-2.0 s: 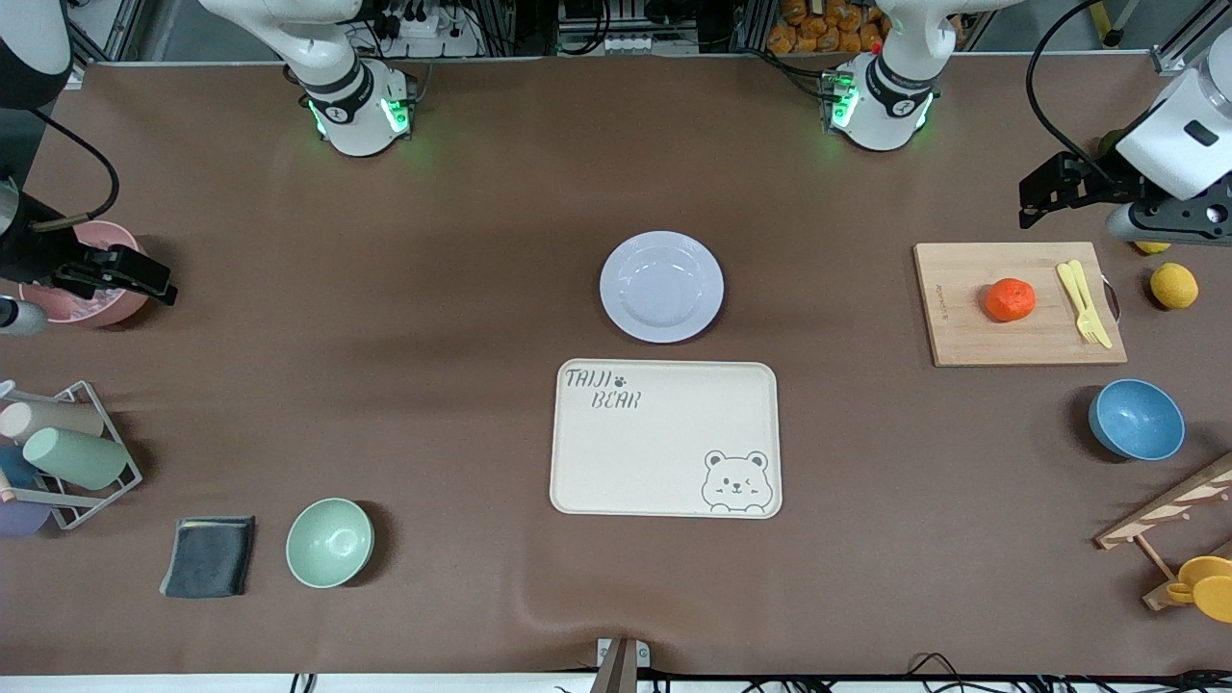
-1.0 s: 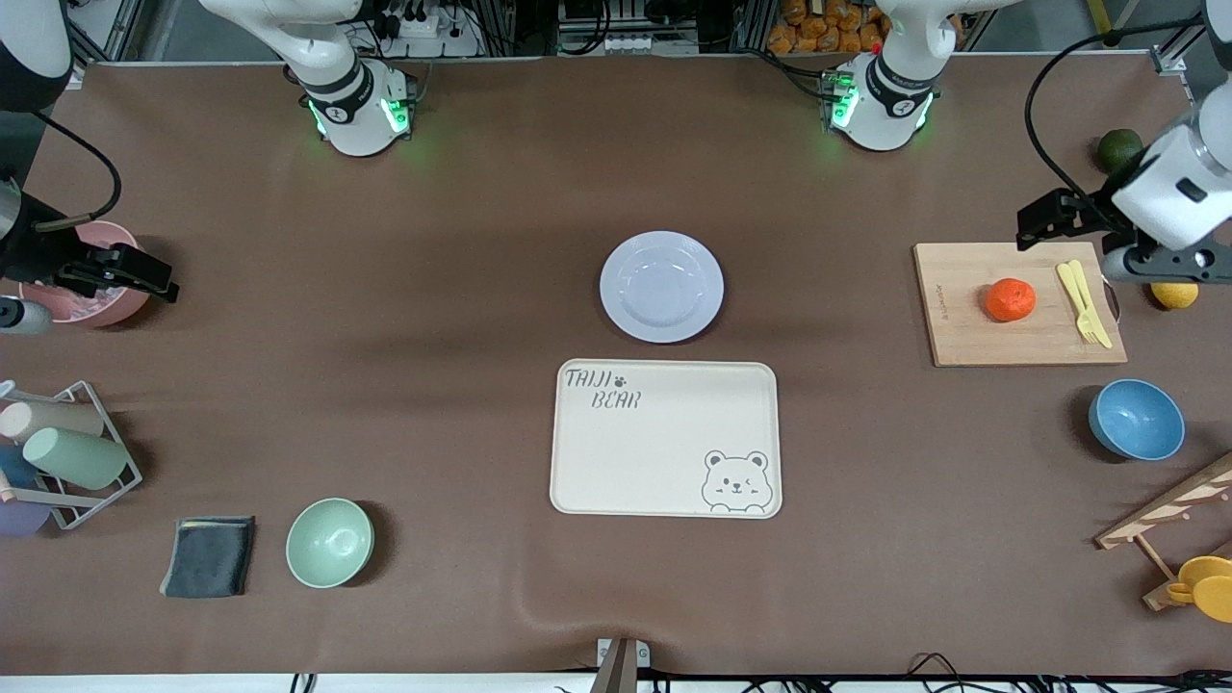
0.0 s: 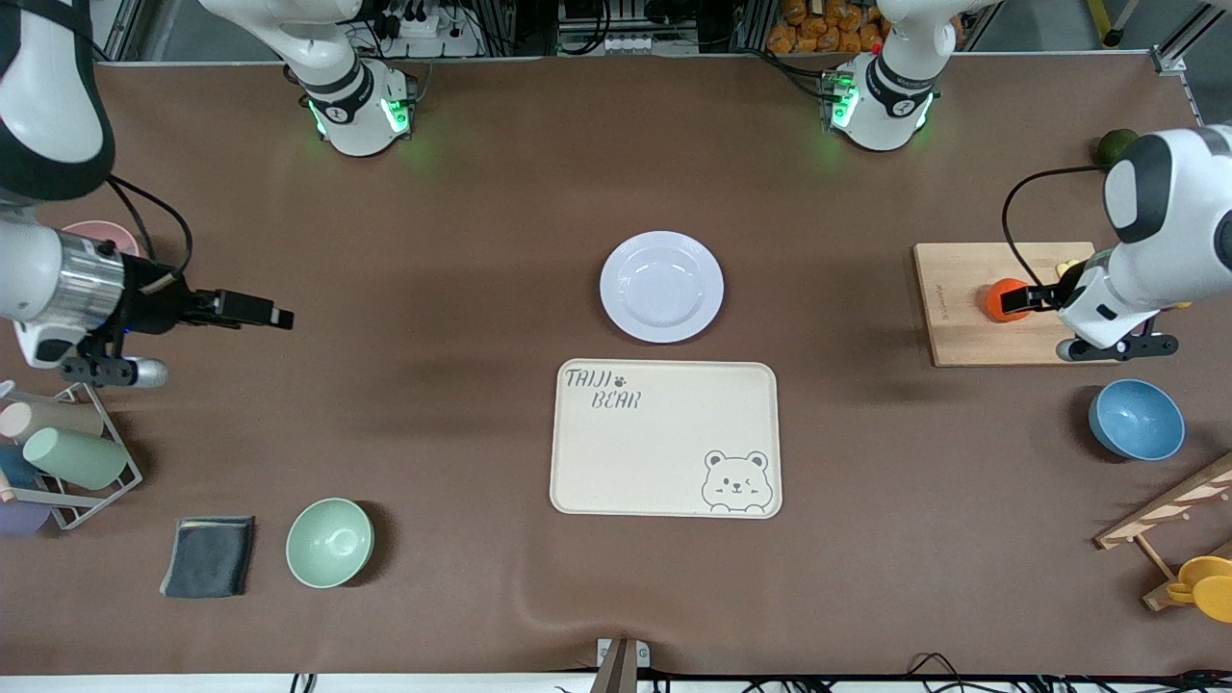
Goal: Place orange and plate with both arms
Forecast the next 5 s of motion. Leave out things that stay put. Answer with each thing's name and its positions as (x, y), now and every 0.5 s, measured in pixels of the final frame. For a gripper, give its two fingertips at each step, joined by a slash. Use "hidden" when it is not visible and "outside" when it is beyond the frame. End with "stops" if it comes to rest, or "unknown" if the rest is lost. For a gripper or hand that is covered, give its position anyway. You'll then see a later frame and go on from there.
orange: (1009, 300) (1009, 300) (1009, 300) (1009, 300) (1011, 301) (1018, 307) (1012, 309) (964, 307) (887, 299) (797, 285) hidden
robot's left gripper: (1009, 309)/(1068, 304) (994, 305)/(1049, 302) (994, 298)/(1048, 298) (983, 298)/(1035, 299) (989, 300)/(1028, 301) (999, 305)/(1041, 307) (992, 305)/(1037, 307) (949, 312)/(995, 312) (863, 298)/(908, 296) (761, 276)/(804, 276) (677, 274)/(718, 272)
robot's right gripper: (243, 321)/(291, 322) (322, 334)/(353, 343) (388, 329)/(408, 340) (441, 328)/(450, 335) (466, 328)/(476, 333) (469, 321)/(480, 321) (483, 319)/(496, 317) (495, 318)/(510, 316) stops

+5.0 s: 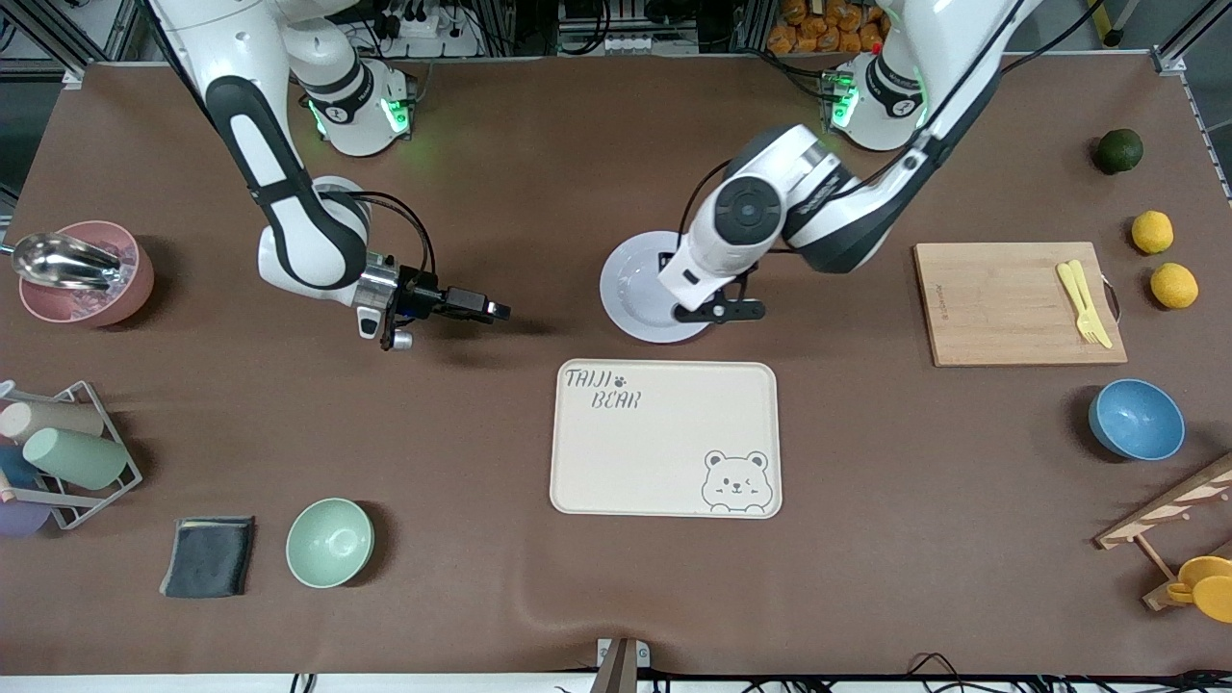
orange: hidden hidden (660, 289) hidden hidden (660, 289) (660, 289) (660, 289) (661, 292) (667, 305) (687, 316)
robot's left gripper: (677, 274)/(718, 272) (648, 288)/(685, 284) (639, 284)/(680, 279) (634, 310)/(686, 301) (721, 365)/(778, 346) (794, 387)/(855, 369) (864, 365)/(932, 357) (976, 311)/(1053, 309) (993, 261)/(1072, 261) (990, 235)/(1074, 238) (984, 232)/(1068, 238)
robot's right gripper: (494, 318)/(509, 313) (493, 318)/(508, 314) (492, 318)/(508, 314) (493, 319)/(509, 314) (512, 306)/(528, 301) (561, 281)/(576, 277) (580, 287)/(594, 283) (590, 297)/(601, 294) (607, 287)/(616, 284) (613, 290)/(614, 290) (621, 295)/(622, 294)

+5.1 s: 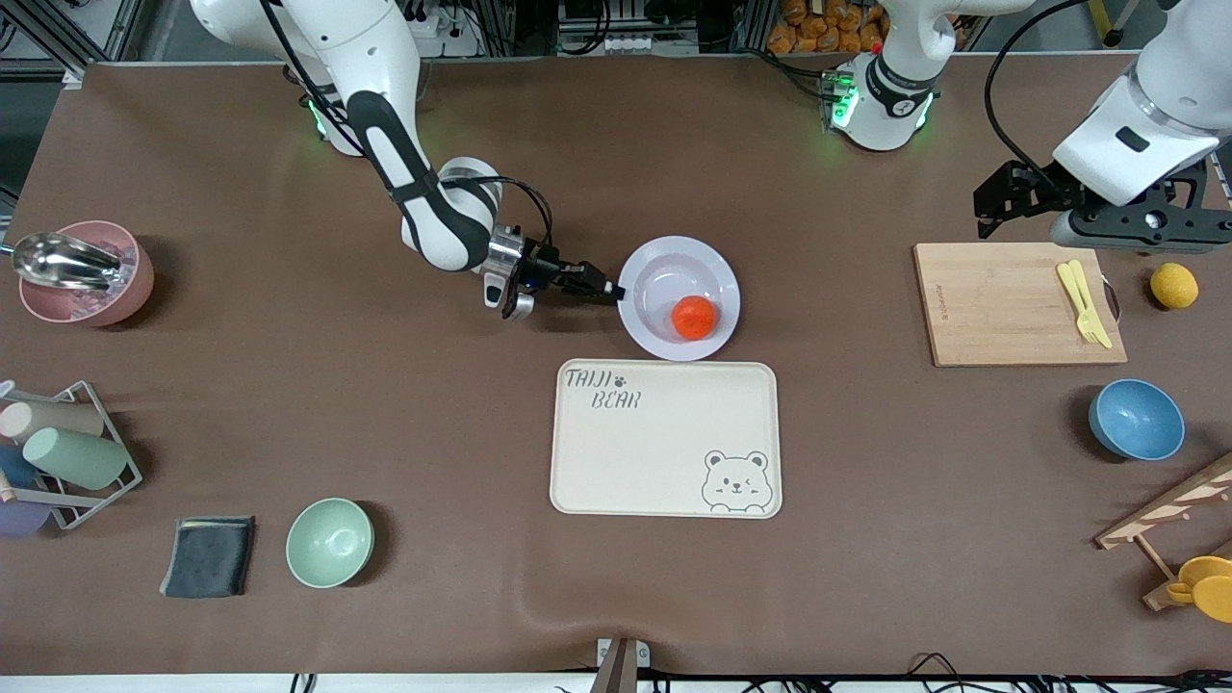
orange: (693, 318) (706, 327) (707, 387) (698, 434) (684, 456) (689, 446) stops
white plate: (678, 298) (682, 320) (682, 379) (678, 421) (670, 438) stops
robot's left gripper: (984, 232)/(1068, 238) (997, 233)/(1082, 237) (987, 243)/(1069, 248) (984, 245)/(1067, 249) (985, 244)/(1068, 249) (982, 243)/(1065, 249) (966, 240)/(1049, 247) (949, 237)/(1032, 243) stops
robot's right gripper: (623, 294)/(624, 294) (625, 302)/(625, 302) (622, 361)/(623, 361) (617, 421)/(617, 421) (612, 422)/(613, 422) (610, 420)/(614, 420) (603, 413)/(610, 418) (573, 422)/(583, 429) (521, 428)/(530, 434) (436, 417)/(446, 424) (365, 406)/(386, 413)

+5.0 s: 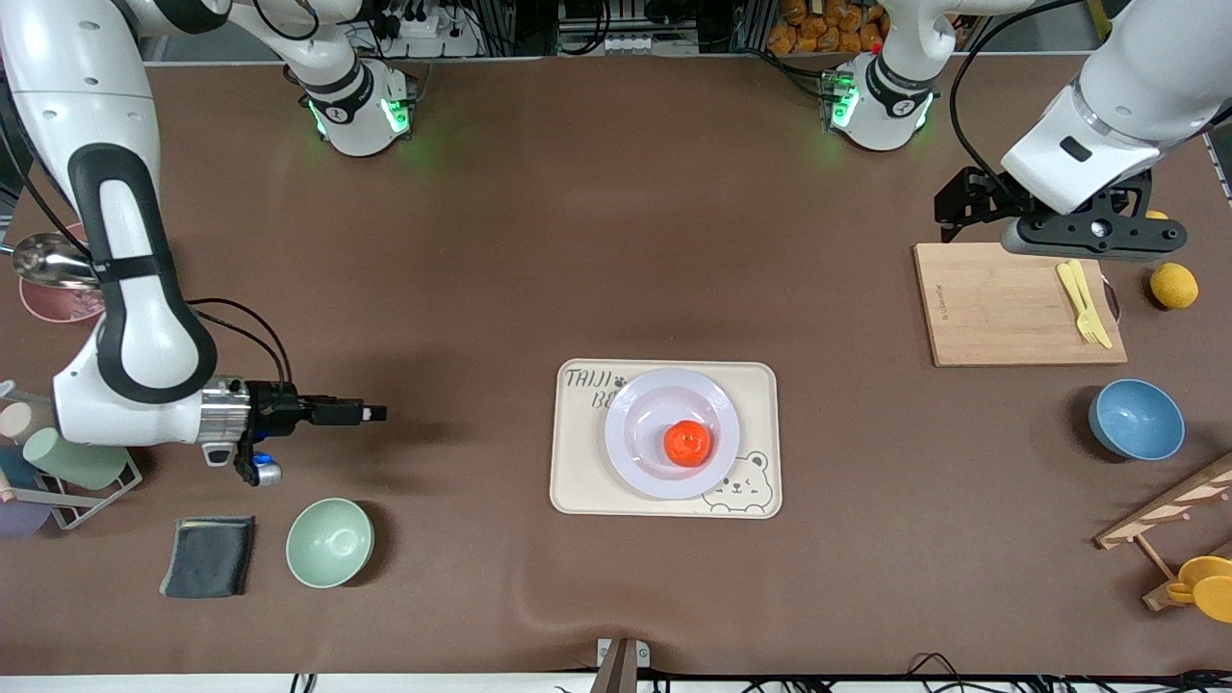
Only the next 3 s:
robot's right gripper: (365, 406)/(386, 413) (286, 383)/(325, 381) (206, 351)/(257, 346) (196, 307)/(250, 302) (194, 281)/(249, 276) (113, 295)/(183, 294) (114, 312)/(186, 311)

